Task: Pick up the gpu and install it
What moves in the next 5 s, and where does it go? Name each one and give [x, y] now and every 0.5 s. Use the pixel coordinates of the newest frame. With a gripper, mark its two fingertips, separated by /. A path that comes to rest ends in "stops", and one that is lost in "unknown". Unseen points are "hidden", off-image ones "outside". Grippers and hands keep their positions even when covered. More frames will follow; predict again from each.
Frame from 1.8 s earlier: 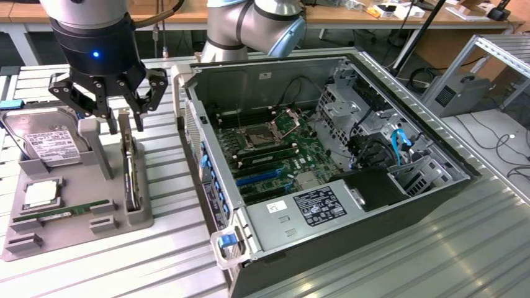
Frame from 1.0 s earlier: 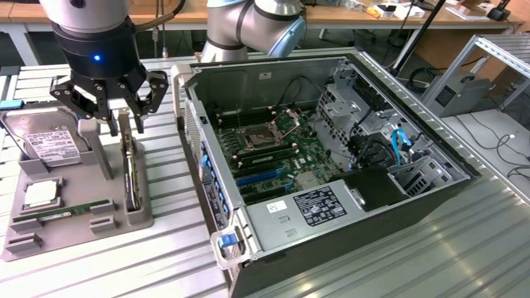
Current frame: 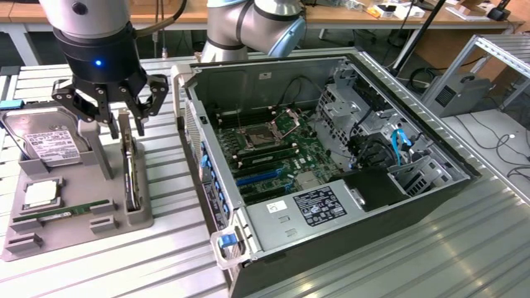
black two-finger gripper: [115, 137]/[142, 135] [115, 138]/[142, 136] [115, 140]/[142, 137] [116, 141]/[142, 138] [116, 142]/[142, 139] [117, 143]/[142, 140] [117, 144]/[142, 141] [117, 145]/[143, 142] [118, 146]/[143, 144] stops

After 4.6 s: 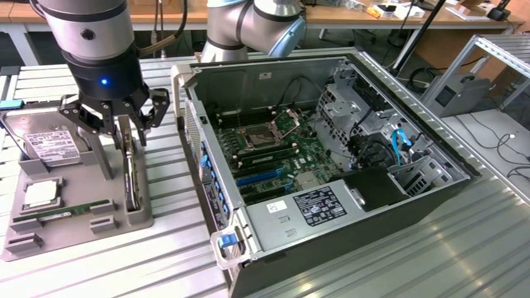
black two-finger gripper: [118, 148]/[144, 146] [117, 151]/[143, 148] [117, 153]/[142, 150] [116, 156]/[142, 152] [115, 159]/[141, 155] [115, 161]/[141, 158] [116, 164]/[142, 160] [117, 167]/[142, 163] [117, 170]/[142, 166] [118, 172]/[142, 169] [119, 175]/[143, 172]

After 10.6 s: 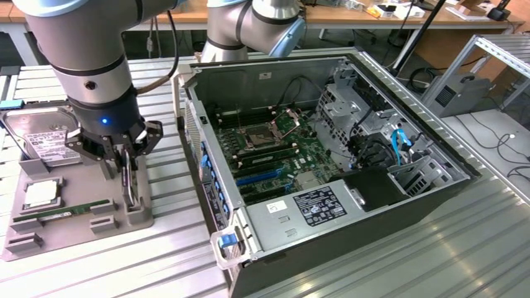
graphics card: [128, 171] [128, 169] [128, 169] [128, 168] [128, 167] [127, 166] [126, 164] stops
black two-finger gripper: [119, 172]/[136, 171] [119, 171]/[136, 169] [119, 171]/[135, 169] [119, 169]/[135, 168] [118, 168]/[135, 166] [118, 166]/[134, 164] [117, 164]/[134, 162] [116, 161]/[133, 160] stops

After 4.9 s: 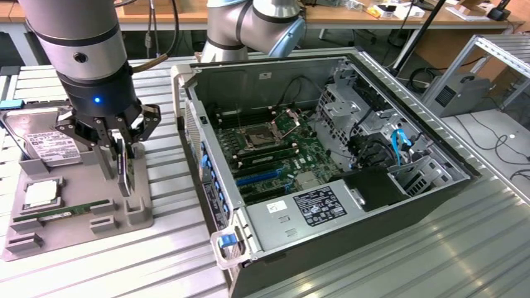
graphics card: [124, 161] [124, 161] [124, 158] [123, 155] [122, 152] [121, 150] [120, 147] [119, 144] [117, 140] stops
black two-finger gripper: [115, 159]/[132, 157] [115, 159]/[132, 157] [114, 156]/[132, 154] [113, 152]/[131, 151] [112, 150]/[130, 148] [111, 147]/[129, 145] [109, 143]/[128, 141] [108, 139]/[127, 137] [106, 135]/[125, 134] [105, 133]/[125, 131] [104, 131]/[124, 129]

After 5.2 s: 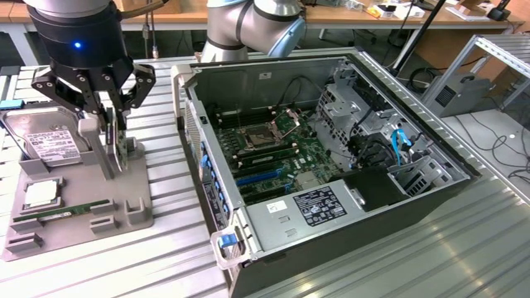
graphics card: [116, 136] [116, 134] [115, 133] [115, 132] [114, 130] [114, 128] [113, 126] [112, 123] [111, 119] [110, 117] [109, 115]
black two-finger gripper: [104, 130]/[124, 128] [104, 128]/[123, 127] [103, 127]/[123, 125] [102, 125]/[122, 123] [102, 123]/[122, 122] [101, 121]/[121, 119] [100, 118]/[120, 117] [98, 115]/[119, 113] [97, 112]/[118, 110] [96, 109]/[117, 108] [95, 107]/[117, 106]

